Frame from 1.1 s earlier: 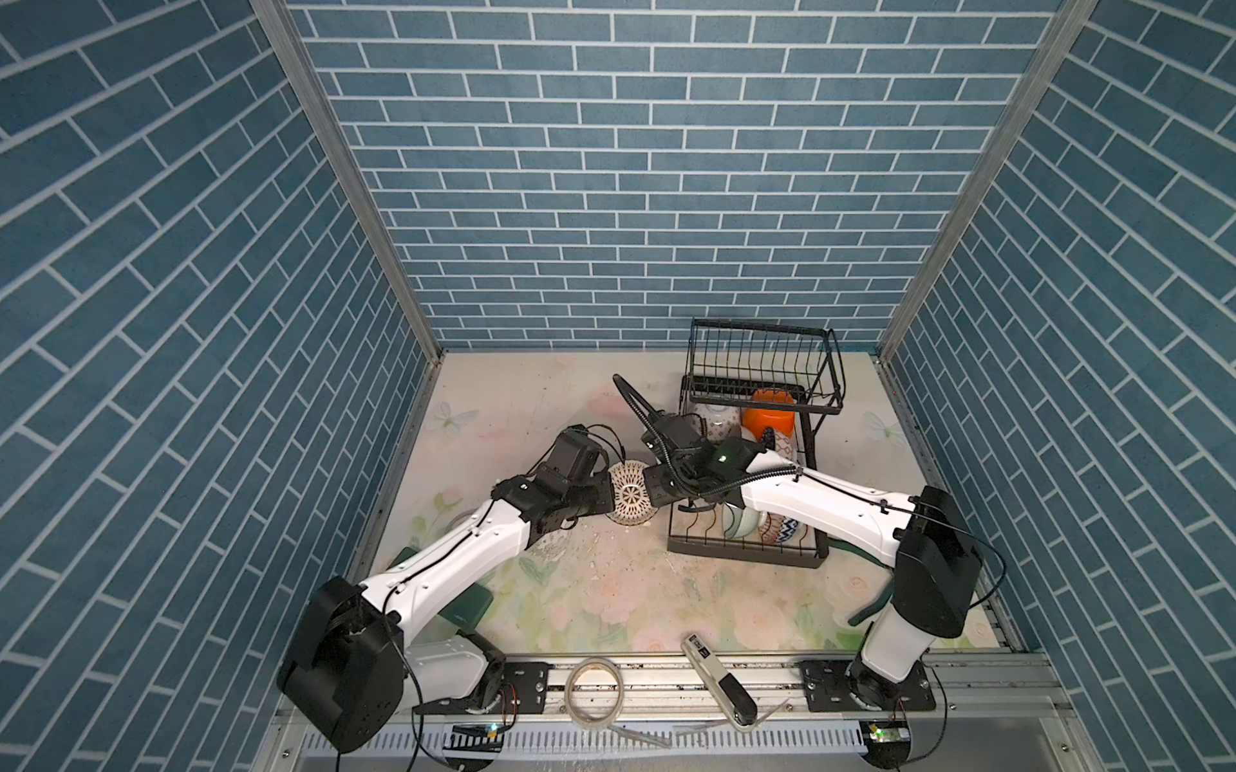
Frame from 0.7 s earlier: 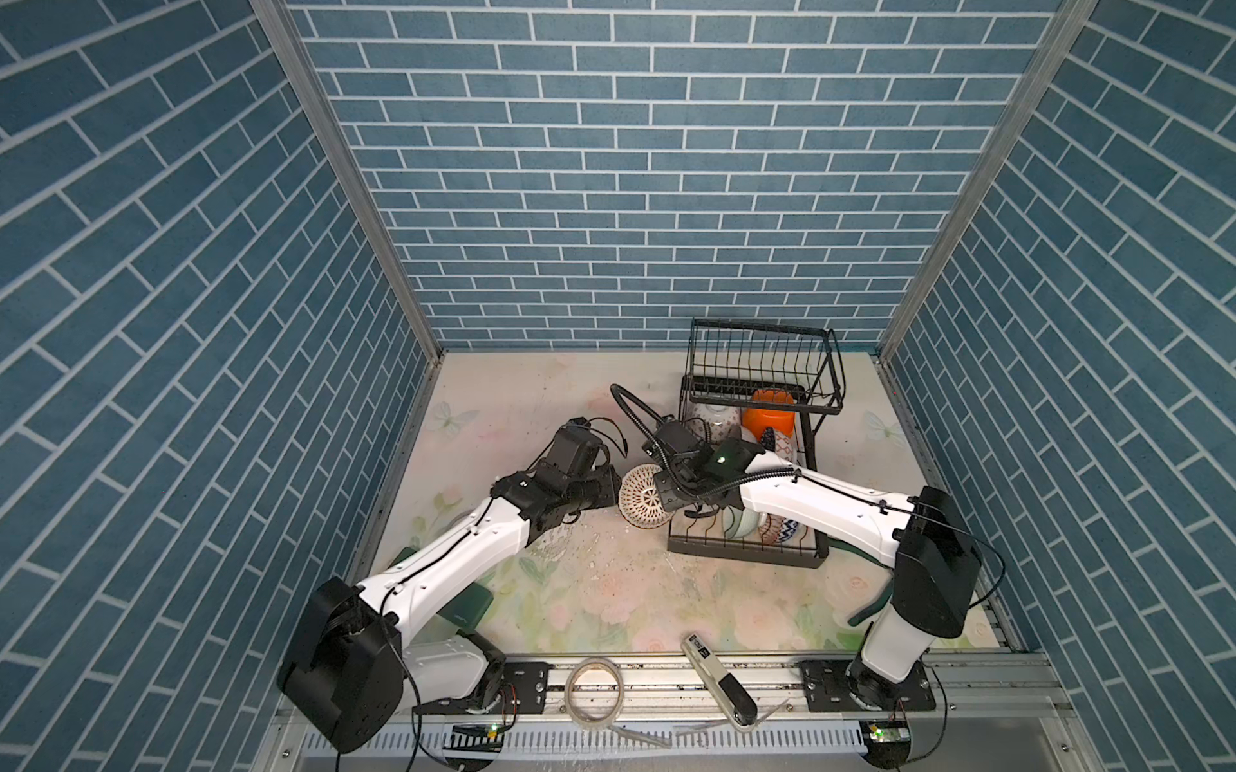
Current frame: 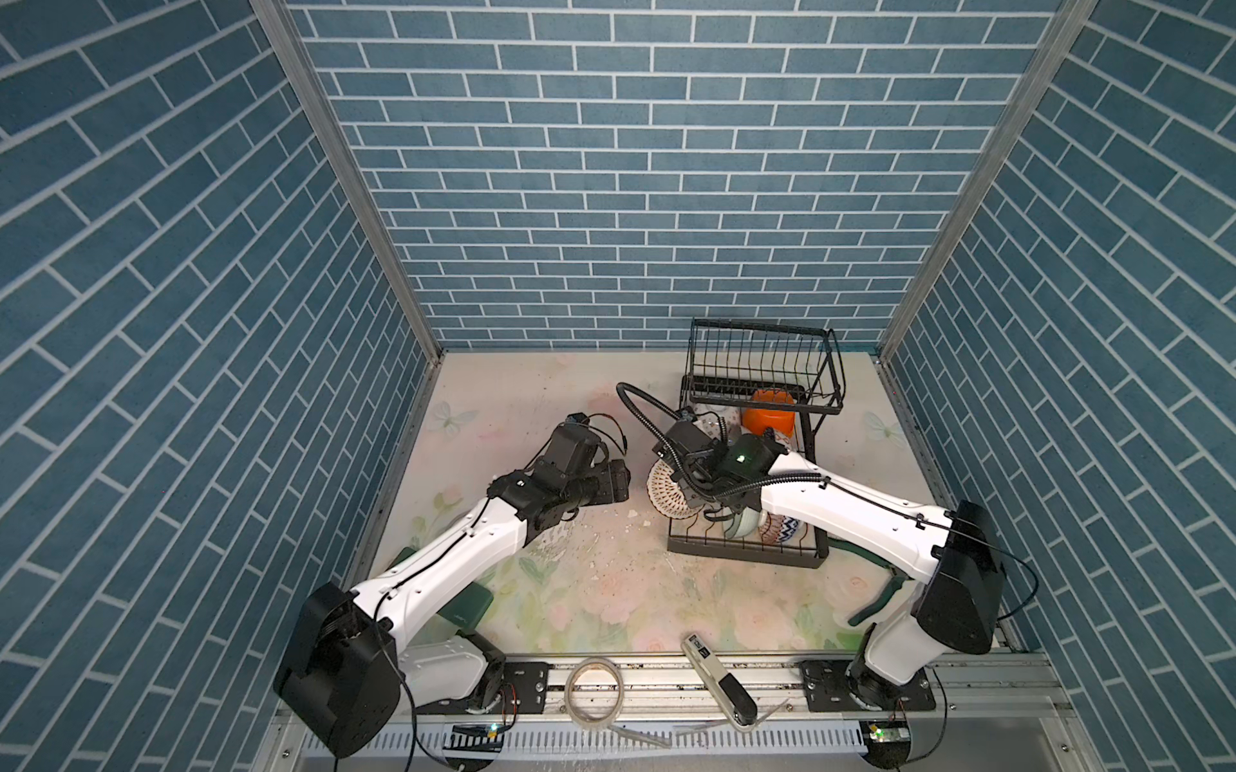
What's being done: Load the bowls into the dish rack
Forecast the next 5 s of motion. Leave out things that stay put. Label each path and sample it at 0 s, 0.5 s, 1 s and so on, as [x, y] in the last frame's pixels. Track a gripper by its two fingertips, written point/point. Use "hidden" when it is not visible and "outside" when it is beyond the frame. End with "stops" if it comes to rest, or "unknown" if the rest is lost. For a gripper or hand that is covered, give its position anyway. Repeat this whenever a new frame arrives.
white lattice-patterned bowl: [674, 488] [692, 486] [707, 484] hidden hidden hidden hidden [713, 454] stops
robot's left gripper: [589, 480]/[629, 476] [579, 479]/[626, 474] [571, 480]/[618, 474] [563, 480]/[610, 474] [552, 480]/[600, 473] [548, 479]/[596, 471] stops
robot's right gripper: [703, 471]/[705, 470] [724, 463]/[726, 462] [739, 457]/[741, 456] [732, 445]/[734, 444] [730, 441]/[731, 440] [729, 438]/[731, 437] [729, 436]/[730, 436] [726, 435]/[728, 434] [725, 433]/[726, 432] [720, 431]/[721, 430] [714, 431]/[716, 430]

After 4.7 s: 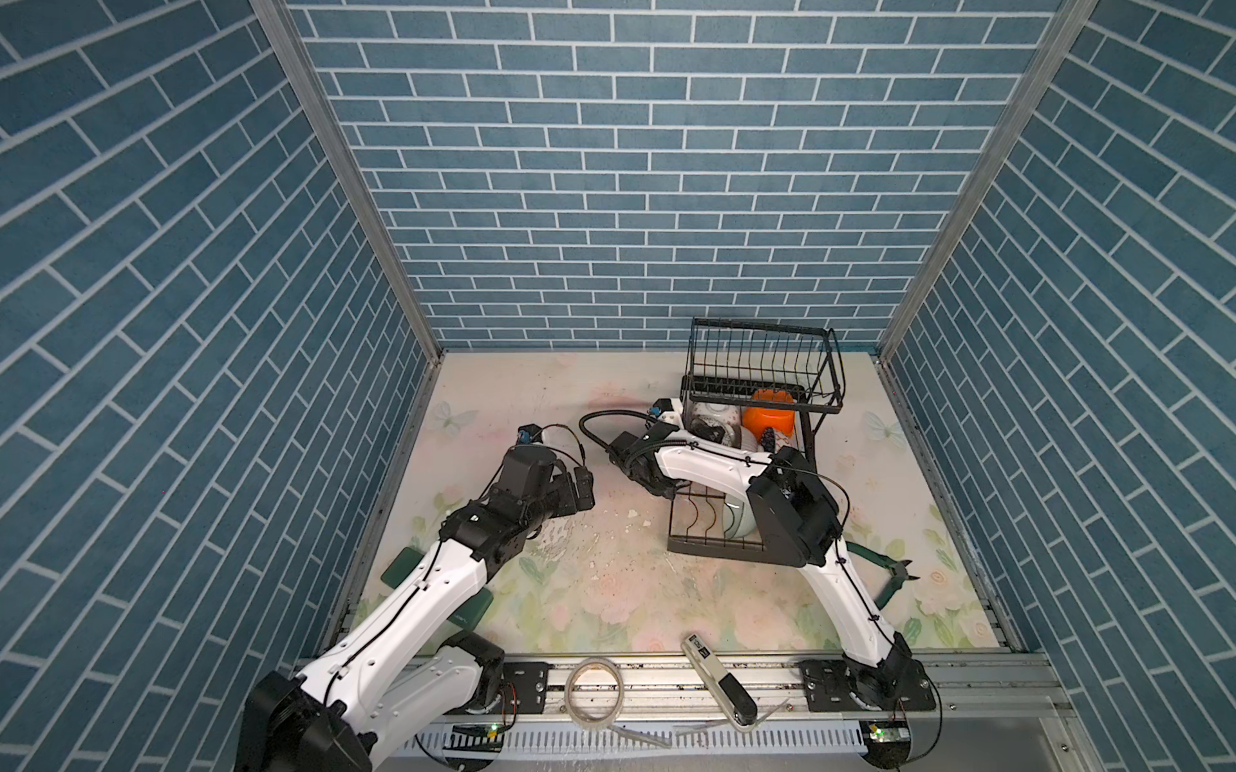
robot's left gripper: [543, 485]/[591, 477] [542, 485]/[590, 477] [542, 485]/[590, 476] [541, 484]/[589, 475] [539, 492]/[587, 483] [535, 495]/[584, 486] [501, 503]/[552, 491] [445, 516]/[497, 493] [451, 492]/[503, 478] [460, 480]/[511, 470] [474, 462]/[523, 459]
robot's right gripper: [718, 431]/[719, 430] [713, 432]/[716, 430] [708, 439]/[716, 433] [695, 446]/[717, 432] [689, 441]/[719, 429] [674, 462]/[721, 447] [740, 465]/[795, 458] [862, 482]/[919, 503] [872, 476]/[922, 498] [841, 463]/[889, 476] [830, 454]/[878, 461]

